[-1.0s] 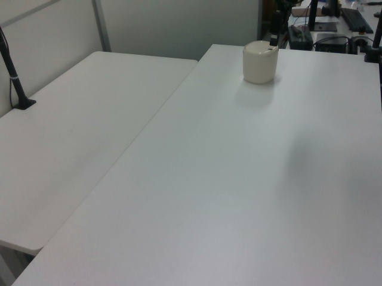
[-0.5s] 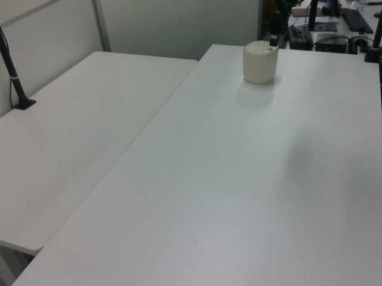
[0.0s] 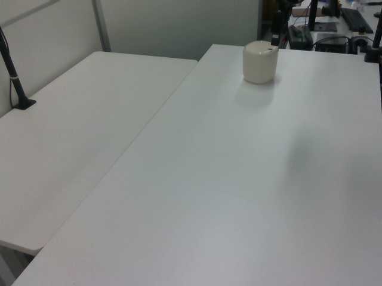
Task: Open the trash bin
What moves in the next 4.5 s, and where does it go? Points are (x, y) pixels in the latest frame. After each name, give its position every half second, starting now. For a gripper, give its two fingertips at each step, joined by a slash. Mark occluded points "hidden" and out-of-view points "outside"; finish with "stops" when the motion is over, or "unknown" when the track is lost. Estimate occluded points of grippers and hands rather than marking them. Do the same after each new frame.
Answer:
gripper: (281, 34)/(274, 46) (286, 28)/(283, 40) (281, 20)/(276, 27) (260, 30)/(260, 30) (270, 40)/(270, 40) (266, 47)/(266, 47) (266, 47)/(266, 47) (257, 22)/(257, 22) (261, 30)/(259, 30) (276, 44)/(260, 50)

